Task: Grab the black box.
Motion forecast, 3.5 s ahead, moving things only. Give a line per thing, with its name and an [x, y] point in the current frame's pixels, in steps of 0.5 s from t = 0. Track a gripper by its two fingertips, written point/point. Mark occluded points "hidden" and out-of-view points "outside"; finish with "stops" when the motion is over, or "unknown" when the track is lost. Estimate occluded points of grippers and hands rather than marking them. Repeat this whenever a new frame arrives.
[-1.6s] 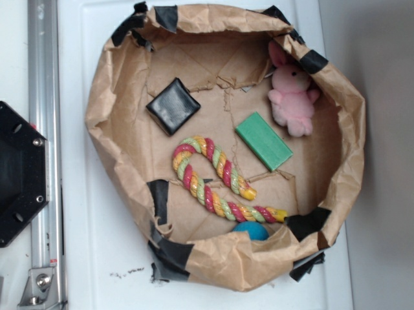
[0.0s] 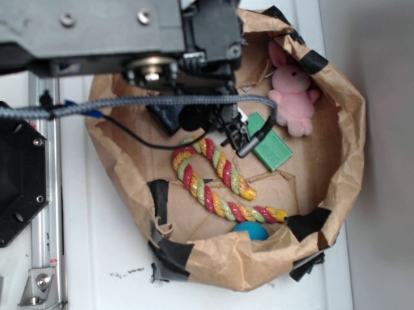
multicolored twisted rope: [219, 183] [219, 183] [219, 183] [219, 183] [216, 189] [213, 196] [208, 204] [208, 203]
robot's right gripper: [166, 48]/[220, 94] [167, 49]/[221, 94] [168, 76]/[212, 112] [147, 54]/[193, 87] [148, 51]/[193, 85] [159, 97]/[193, 135] [160, 109]/[187, 137] [177, 77]/[205, 106]

